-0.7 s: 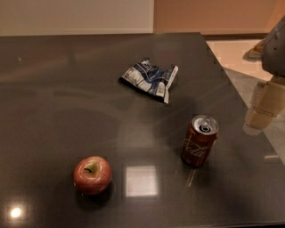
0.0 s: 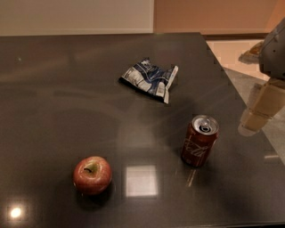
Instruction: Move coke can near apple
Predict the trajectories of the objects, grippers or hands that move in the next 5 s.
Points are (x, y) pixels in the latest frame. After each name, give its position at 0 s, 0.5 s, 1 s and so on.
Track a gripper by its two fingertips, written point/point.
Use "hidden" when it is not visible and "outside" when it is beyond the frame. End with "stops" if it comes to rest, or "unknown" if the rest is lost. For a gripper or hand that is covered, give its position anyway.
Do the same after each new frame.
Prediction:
red coke can: (199, 141) (199, 141) (199, 141) (199, 141) (199, 141) (196, 139) (190, 134) (168, 130) (150, 133) (138, 139) (134, 145)
robot gripper: (239, 59)/(244, 134) (222, 70)/(233, 145) (204, 80)/(222, 157) (192, 92)/(212, 165) (189, 103)/(206, 165) (188, 116)/(195, 149) (183, 112)/(188, 142) (161, 108)/(165, 138) (142, 111)/(146, 142) (129, 117)/(133, 149) (125, 124)/(129, 156)

